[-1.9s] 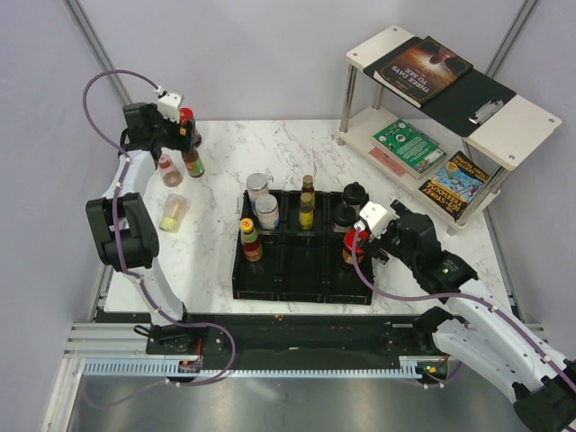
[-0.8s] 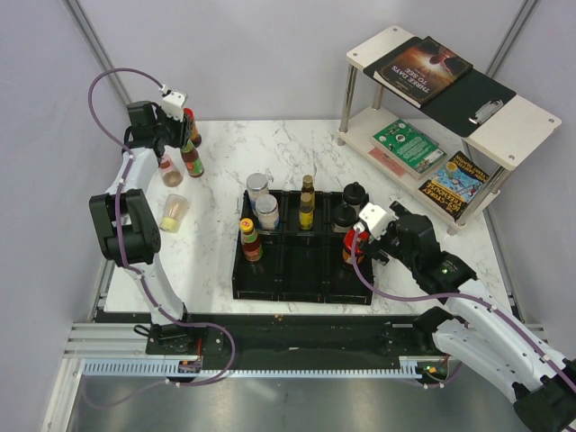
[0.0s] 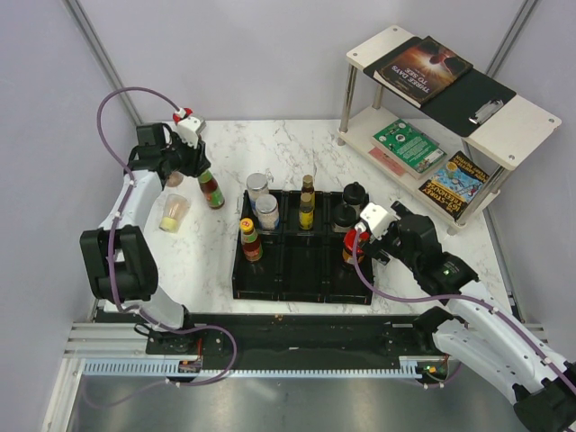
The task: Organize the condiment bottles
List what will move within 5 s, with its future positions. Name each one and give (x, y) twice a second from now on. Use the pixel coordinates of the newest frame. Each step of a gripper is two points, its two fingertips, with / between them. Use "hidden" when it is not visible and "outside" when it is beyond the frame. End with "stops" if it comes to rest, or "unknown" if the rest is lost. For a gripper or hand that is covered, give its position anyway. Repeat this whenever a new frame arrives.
yellow-capped sauce bottle with green label: (210, 187) (218, 200) (221, 203) (222, 204) (222, 204) (218, 204) (212, 217) (216, 252) (223, 260) (231, 261) (245, 265)
left gripper: (200, 175)/(209, 169) (209, 189)/(220, 182) (209, 194)/(223, 183) (214, 203)/(229, 192) (214, 202)/(225, 193) (209, 202)/(220, 193) (201, 221)/(214, 209) (205, 255)/(214, 241) (213, 262)/(220, 246) (220, 261)/(227, 243) (237, 265)/(244, 249)

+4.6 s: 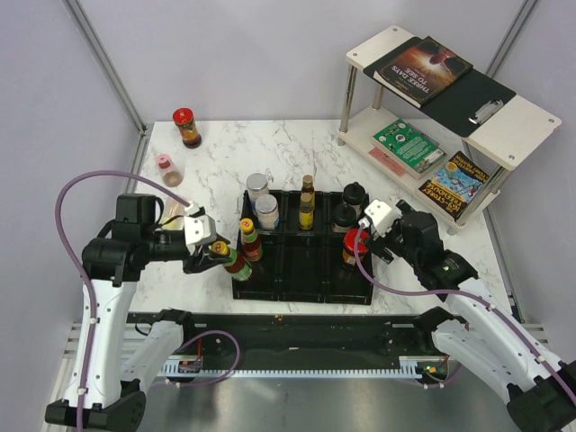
yellow-capped sauce bottle with green label: (232, 261) (248, 265) (260, 269) stops
left gripper: (221, 261)/(228, 243) (239, 266)/(247, 250) (253, 270)/(260, 252) (246, 268)/(250, 232) (238, 260)/(238, 205) (207, 191)/(192, 170) (181, 136)/(197, 138) (179, 126)/(195, 127) (178, 124)/(194, 125) (179, 127)/(196, 127) (180, 129)/(196, 129)

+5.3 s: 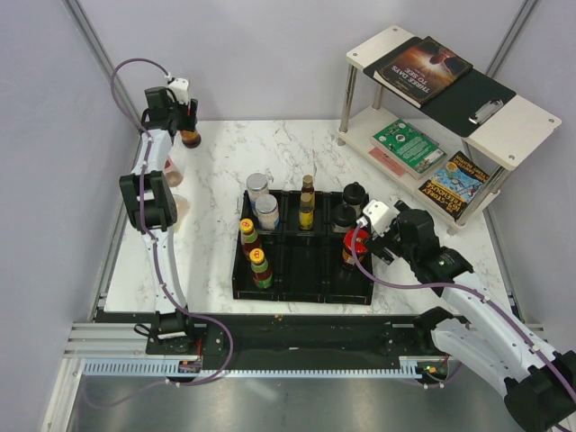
red-lidded sauce jar: (188, 128) (193, 140) (203, 150) (212, 169) (216, 194) (217, 210) (216, 218) stops
left gripper: (181, 129)/(195, 128) (185, 138)/(200, 134) (194, 147)/(209, 141) (201, 167)/(218, 160) (205, 191)/(222, 184) (207, 212)/(224, 202) (206, 224)/(224, 213) (204, 226)/(224, 214) (202, 224)/(224, 210) stops

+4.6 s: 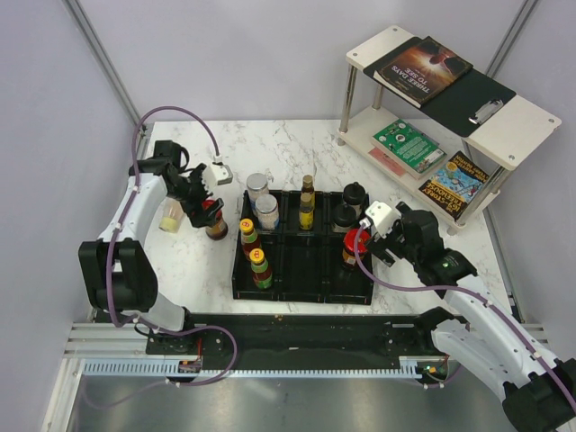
red-lidded sauce jar: (214, 220) (214, 220) (212, 213) (214, 195) (239, 183) (279, 211) (318, 250) (338, 271) (345, 273) (348, 271) (352, 272)
left gripper: (199, 226)/(222, 209) (200, 225)/(220, 209) (199, 218)/(218, 203) (201, 202)/(220, 186) (221, 193)/(243, 172) (262, 221)/(283, 199) (302, 252)/(327, 239) (325, 271)/(350, 262) (333, 275)/(358, 266) (338, 276)/(363, 266) (342, 278)/(366, 267)
right gripper: (391, 265)/(370, 246) (391, 265)/(370, 246) (391, 265)/(370, 246) (393, 261)/(372, 241) (400, 249)/(381, 226) (404, 245)/(386, 221) stops

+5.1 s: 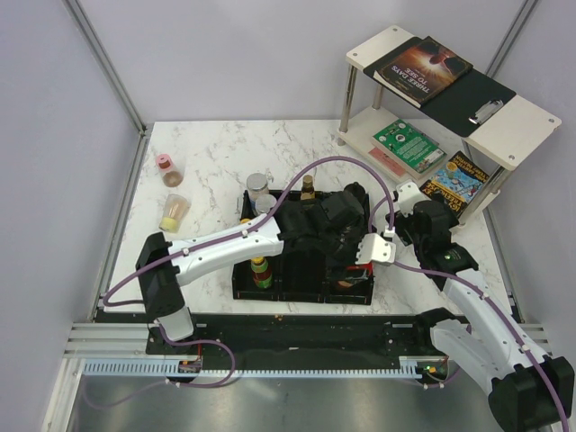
left gripper: (343, 278)/(366, 267) (345, 282)/(368, 270) (348, 284)/(370, 271) (342, 286)/(364, 271) (323, 289)/(346, 266) (315, 266)/(327, 239) (251, 195)/(243, 162) (155, 166)/(176, 171) (149, 170)/(166, 173) (154, 164)/(170, 166) (156, 166)/(171, 167)

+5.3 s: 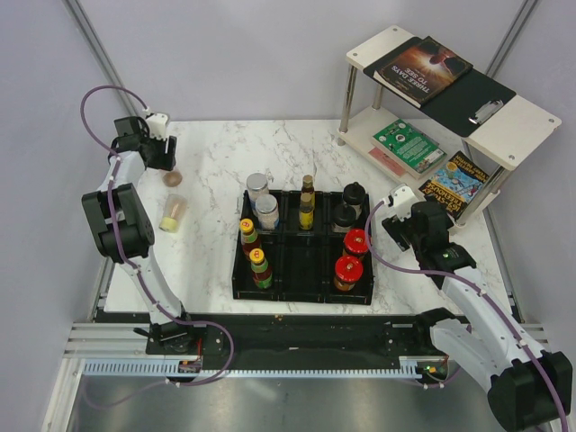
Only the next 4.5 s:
pink-capped spice shaker: (168, 170) (171, 171) (200, 161) (240, 163) (270, 203) (300, 242) (309, 251) stops
left gripper: (157, 166)/(172, 167) (159, 167)/(173, 167) (185, 164)/(199, 155) (223, 173)/(238, 157) (257, 209)/(273, 197) (290, 246)/(307, 237) (300, 256)/(319, 248) (302, 258)/(323, 248) (282, 253)/(306, 244) (206, 229)/(229, 233)

